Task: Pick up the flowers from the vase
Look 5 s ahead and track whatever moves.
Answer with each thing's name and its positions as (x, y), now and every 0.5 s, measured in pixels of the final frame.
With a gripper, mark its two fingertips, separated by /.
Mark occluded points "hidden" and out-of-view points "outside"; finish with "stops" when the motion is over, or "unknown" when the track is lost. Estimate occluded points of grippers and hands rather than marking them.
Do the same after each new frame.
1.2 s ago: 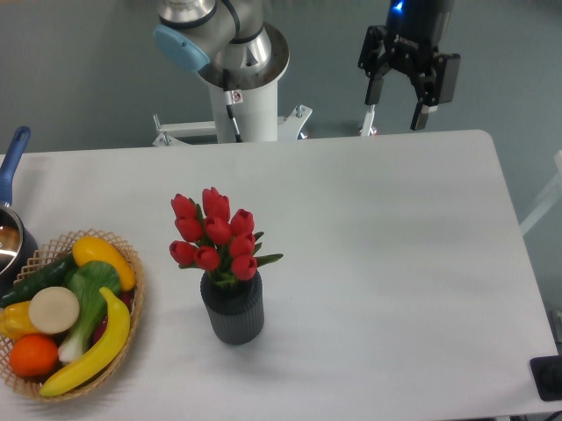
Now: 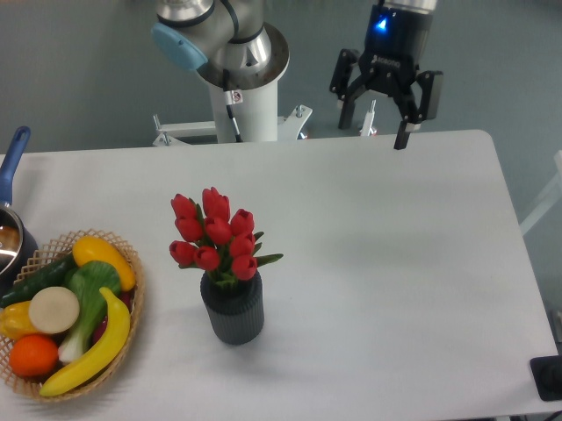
gripper: (399, 148)/(346, 129) (369, 166)/(312, 145) (358, 183)/(304, 161) (353, 204)/(304, 178) (317, 238)/(282, 205) (274, 252)/(241, 215) (265, 255)/(231, 217) (254, 266)/(222, 227) (250, 272)/(219, 233) (249, 279)/(218, 239) (234, 285)/(205, 243)

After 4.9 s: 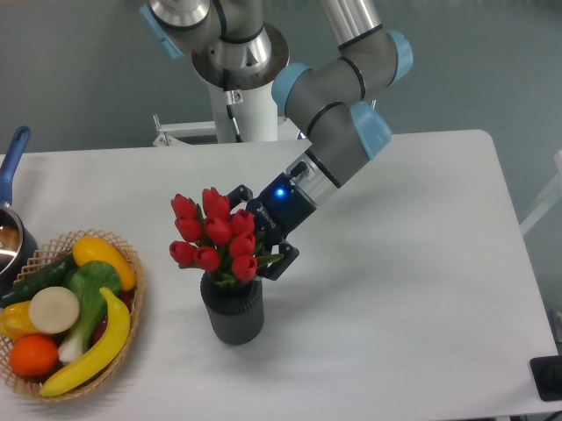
red tulip bouquet: (220, 247) (217, 248) (208, 248) (208, 248) (210, 246) (218, 239) (231, 222) (231, 202) (228, 186) (244, 175) (265, 165)
gripper: (237, 284)/(208, 243) (226, 285)/(199, 243) (216, 282)/(197, 253) (216, 281)/(200, 256) (216, 279)/(200, 255) (225, 276)/(205, 251) (240, 262)/(217, 237) (238, 245)/(212, 220) (228, 230)/(201, 203) (234, 224)/(205, 196) (264, 216)/(231, 187)

